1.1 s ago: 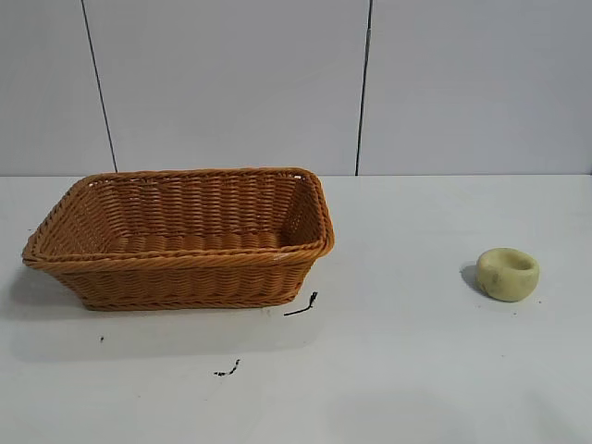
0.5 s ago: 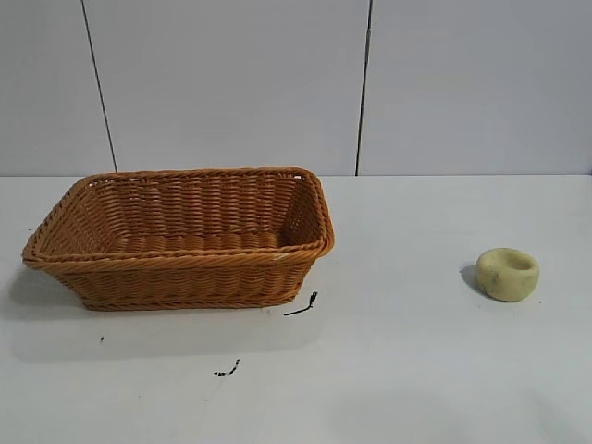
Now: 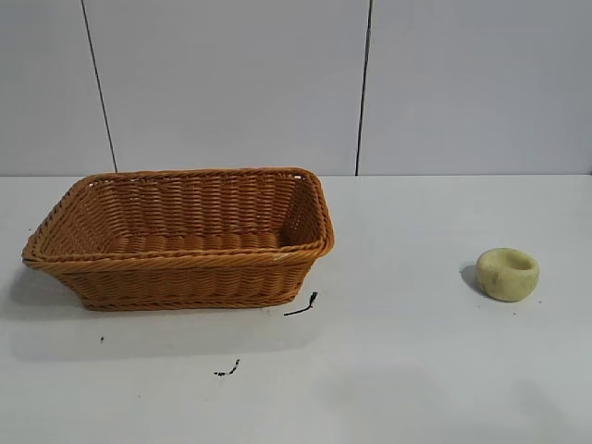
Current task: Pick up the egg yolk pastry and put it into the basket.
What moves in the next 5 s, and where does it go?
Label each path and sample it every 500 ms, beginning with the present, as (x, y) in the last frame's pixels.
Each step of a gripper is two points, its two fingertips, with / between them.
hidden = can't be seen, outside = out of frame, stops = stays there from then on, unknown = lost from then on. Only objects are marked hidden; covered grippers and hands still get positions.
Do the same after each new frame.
pale yellow egg yolk pastry: (507, 274) (507, 274) (507, 274) (507, 274) (507, 274) (507, 274) (508, 251) (516, 176) (474, 98) (340, 90) (257, 136)
robot's right gripper: outside outside (520, 171)/(584, 174) (477, 220)/(533, 221) (469, 276)/(522, 276) (474, 281)/(519, 281) (497, 278)/(512, 277) (506, 131)/(521, 131) (411, 85)/(425, 84) (239, 125)/(254, 124) (197, 206)/(211, 203)

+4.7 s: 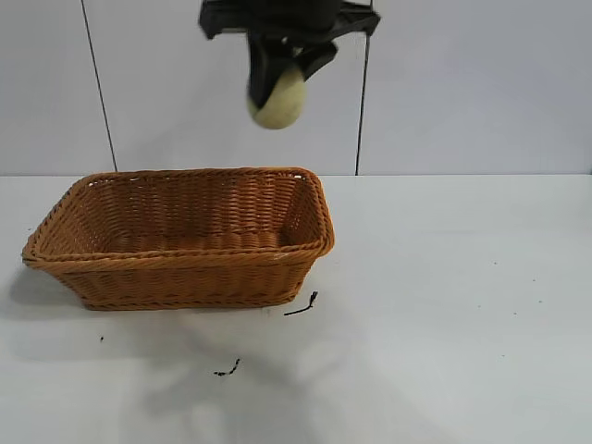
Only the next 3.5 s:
pale yellow egg yolk pastry: (277, 97) (246, 158) (216, 218) (204, 242) stops
robot's right gripper: (205, 164)/(220, 161) (195, 215)/(212, 212) (191, 182)/(242, 172) (383, 134)/(430, 131) (492, 146)/(544, 146) (551, 139)/outside outside outside

